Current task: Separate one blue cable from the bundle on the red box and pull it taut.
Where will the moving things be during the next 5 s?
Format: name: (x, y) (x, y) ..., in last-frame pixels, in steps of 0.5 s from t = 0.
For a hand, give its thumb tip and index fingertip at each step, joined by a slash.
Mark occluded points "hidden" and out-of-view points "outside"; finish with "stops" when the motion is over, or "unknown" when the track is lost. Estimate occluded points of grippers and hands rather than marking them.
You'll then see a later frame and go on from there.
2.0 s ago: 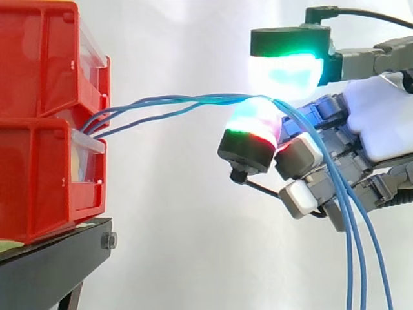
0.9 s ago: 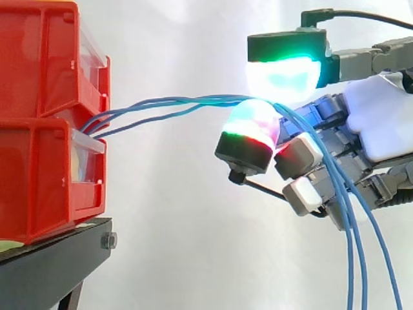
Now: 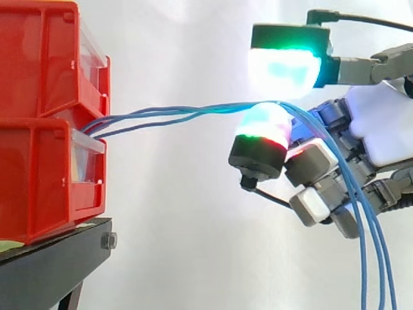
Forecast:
blue cable: (290, 108) (297, 118) (301, 106) (301, 88) (299, 67) (302, 63) (299, 67) (304, 63) (305, 65) (306, 67) (305, 72)
tied pair of blue cables: (287, 107) (294, 118) (298, 106) (297, 86) (296, 64) (299, 61) (297, 65) (301, 61) (301, 61) (302, 64) (301, 70)
robot hand with glowing fingertips: (271, 92)/(270, 107) (338, 130)/(307, 124) (324, 107)/(311, 112) (310, 88)/(301, 91) (294, 67)/(283, 66) (284, 49)/(283, 61) (288, 57)/(285, 67) (297, 56)/(288, 61) (308, 73)/(288, 60) (299, 44)/(288, 67) (292, 63)/(290, 74)

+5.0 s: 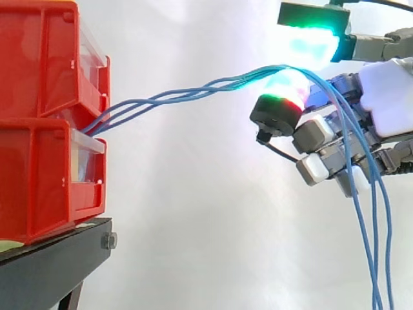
robot hand with glowing fingertips: (292, 63)/(290, 74) (302, 67)/(294, 74) (304, 66)/(294, 74) (303, 53)/(294, 75) (296, 60)/(294, 75) (302, 68)/(293, 75) (307, 72)/(290, 74) (304, 69)/(289, 70) (293, 51)/(293, 71) (299, 66)/(296, 74) (307, 68)/(295, 71)

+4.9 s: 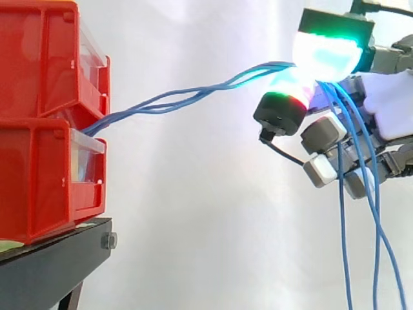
blue cable: (305, 73) (306, 70) (306, 73) (305, 76) (303, 82) (298, 88) (299, 87) (305, 81) (307, 83) (306, 78) (285, 84)
tied pair of blue cables: (301, 70) (302, 68) (302, 70) (302, 74) (299, 79) (294, 85) (295, 84) (299, 78) (301, 81) (296, 74) (262, 89)
robot hand with glowing fingertips: (311, 74)/(295, 72) (290, 48)/(296, 70) (287, 62)/(297, 74) (288, 71)/(296, 78) (294, 72)/(292, 83) (307, 85)/(291, 90) (302, 75)/(291, 90) (305, 53)/(297, 83) (325, 81)/(303, 87) (320, 80)/(302, 81) (318, 82)/(310, 83)

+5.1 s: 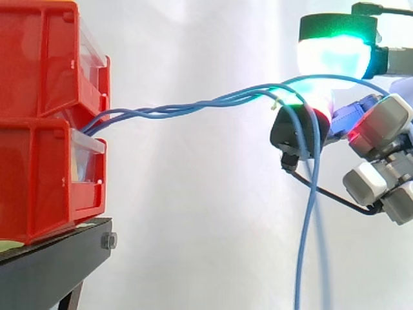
blue cable: (281, 85) (273, 91) (266, 98) (263, 103) (260, 107) stops
tied pair of blue cables: (255, 92) (251, 96) (246, 101) (245, 106) (245, 111) stops
robot hand with glowing fingertips: (318, 83)/(311, 84) (313, 83)/(314, 82) (309, 83)/(316, 79) (319, 70)/(320, 81) (331, 55)/(324, 84) (335, 56)/(326, 85) (333, 67)/(326, 85) (332, 76)/(327, 85) (333, 77)/(328, 86) stops

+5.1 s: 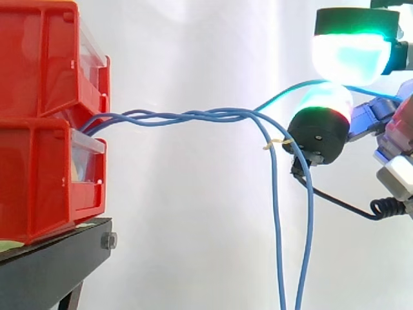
blue cable: (259, 108) (260, 114) (261, 114) (261, 113) (262, 115) (263, 115) (272, 115) (298, 92) (301, 95) stops
tied pair of blue cables: (243, 112) (240, 114) (243, 115) (244, 115) (243, 117) (245, 116) (247, 119) (238, 120) stops
robot hand with glowing fingertips: (333, 78)/(329, 87) (325, 81)/(328, 89) (331, 83)/(330, 91) (338, 84)/(333, 92) (337, 86)/(335, 95) (339, 89)/(337, 97) (348, 101)/(338, 108) (338, 94)/(323, 97) (345, 98)/(328, 100) stops

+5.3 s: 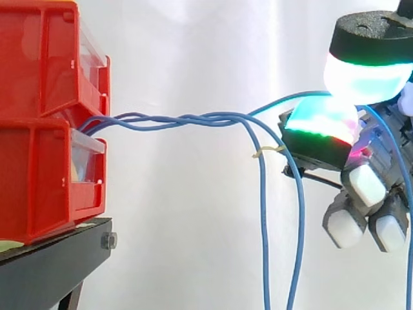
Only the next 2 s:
blue cable: (301, 94) (294, 96) (279, 101) stops
robot's hand: (390, 133) (402, 128) stops

